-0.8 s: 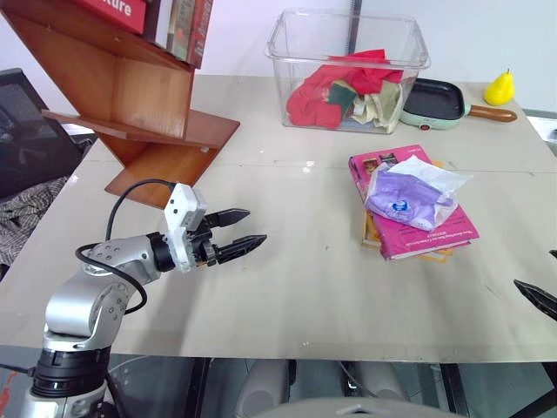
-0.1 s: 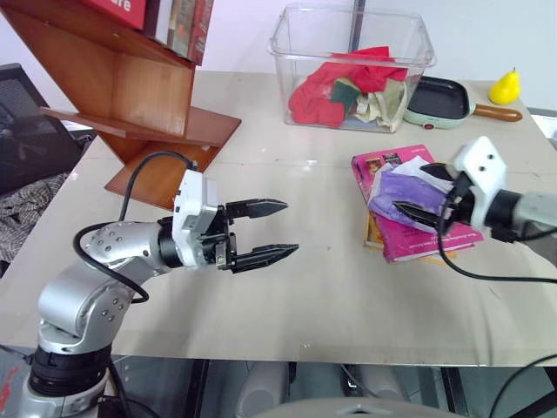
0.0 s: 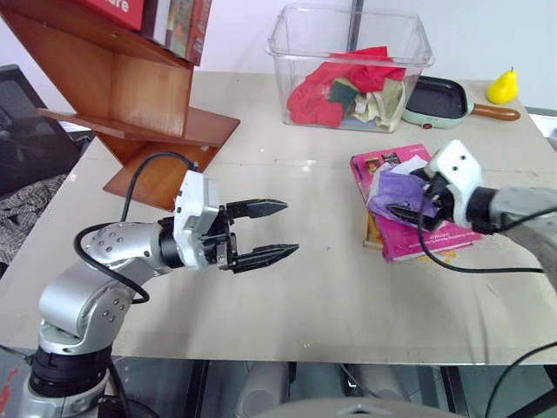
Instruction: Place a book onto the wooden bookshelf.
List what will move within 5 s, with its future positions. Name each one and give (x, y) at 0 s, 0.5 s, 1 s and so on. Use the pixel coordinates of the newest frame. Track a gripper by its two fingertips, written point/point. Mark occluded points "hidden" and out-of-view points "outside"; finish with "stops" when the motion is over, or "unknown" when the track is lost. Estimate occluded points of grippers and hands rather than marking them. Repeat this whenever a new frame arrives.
purple and white plastic bag: (413, 192) (439, 187) (500, 206) (502, 206) (507, 210) (511, 214) (511, 213) (507, 209) (509, 211) stops
pink book: (415, 203) (421, 200) (411, 197) (413, 197) (410, 198) (408, 199) (402, 200) (397, 199) (401, 199) (380, 160) (344, 70)
left gripper: (288, 206)/(299, 246) (299, 204)/(312, 249) (322, 199)/(334, 246) (304, 205)/(319, 242) (296, 205)/(311, 239) (288, 205)/(304, 236) (303, 201)/(314, 217) (344, 201)/(351, 191) (362, 206)/(370, 195) (340, 171)/(346, 172) (283, 88)/(292, 105)
right gripper: (409, 172)/(386, 206) (433, 185)/(432, 189) (499, 191)/(494, 201) (513, 161)/(493, 172) (495, 174)/(478, 184) (476, 187)/(464, 197) (481, 210)/(461, 231) (503, 236)/(465, 277) (510, 243)/(464, 283) (491, 223)/(450, 264) (451, 183)/(419, 226)

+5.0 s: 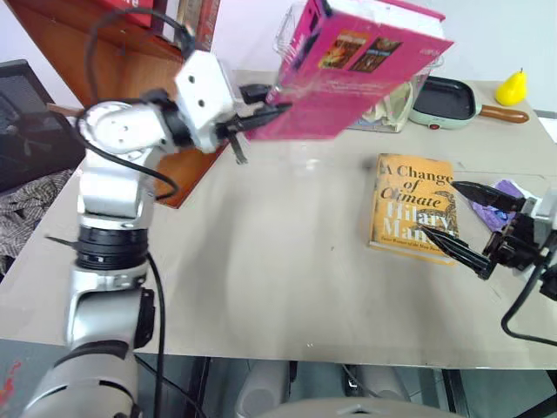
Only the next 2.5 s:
purple and white plastic bag: (512, 212) (507, 209) (507, 209) (500, 205) (500, 205) (509, 211)
pink book: (344, 70) (144, 71) (120, 95) (98, 116) (99, 118) (112, 114)
left gripper: (283, 88)/(292, 105) (111, 54)/(113, 77) (80, 59)/(92, 99) (62, 63)/(80, 113) outside (241, 202)/(245, 203)
right gripper: (451, 183)/(419, 226) (425, 161)/(400, 206) (425, 167)/(401, 212) (420, 168)/(399, 213) (418, 171)/(400, 216) (428, 187)/(408, 231)

